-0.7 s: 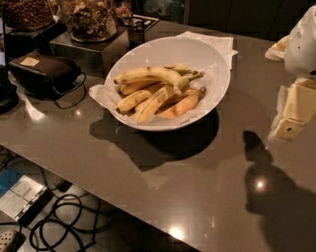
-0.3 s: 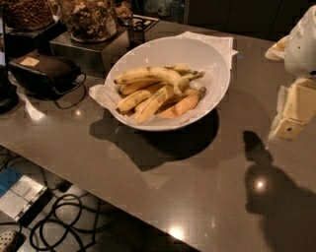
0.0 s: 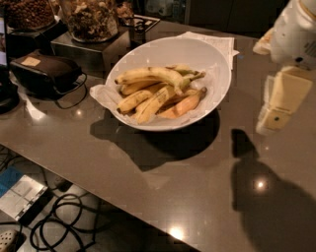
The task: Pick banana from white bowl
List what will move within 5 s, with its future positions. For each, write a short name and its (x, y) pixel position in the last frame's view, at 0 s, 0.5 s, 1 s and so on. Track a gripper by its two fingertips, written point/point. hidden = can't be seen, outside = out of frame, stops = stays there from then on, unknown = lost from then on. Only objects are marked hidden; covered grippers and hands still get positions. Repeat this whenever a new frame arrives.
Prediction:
robot gripper with beige fingers: (265, 132)/(256, 50) (218, 115)/(212, 37) (191, 101)/(191, 30) (175, 89)/(182, 26) (162, 82)/(172, 25) (155, 79)/(167, 27) (155, 79)/(168, 33) (153, 80)/(166, 40) (149, 83)/(161, 46) (146, 86)/(158, 52) (146, 90)/(158, 57)

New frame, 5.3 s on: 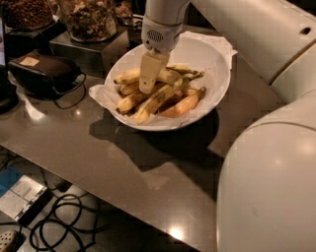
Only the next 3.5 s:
yellow banana: (150, 76) (150, 77) (149, 75) (147, 74) (144, 69) (139, 62) (134, 56) (98, 53)
robot gripper with beige fingers: (146, 92)/(158, 61) (152, 85)/(158, 69) (154, 82)/(157, 71) (153, 80)/(156, 69) (149, 76)/(152, 65) (144, 70)/(148, 58) (140, 64)/(143, 52) (105, 61)/(109, 49)

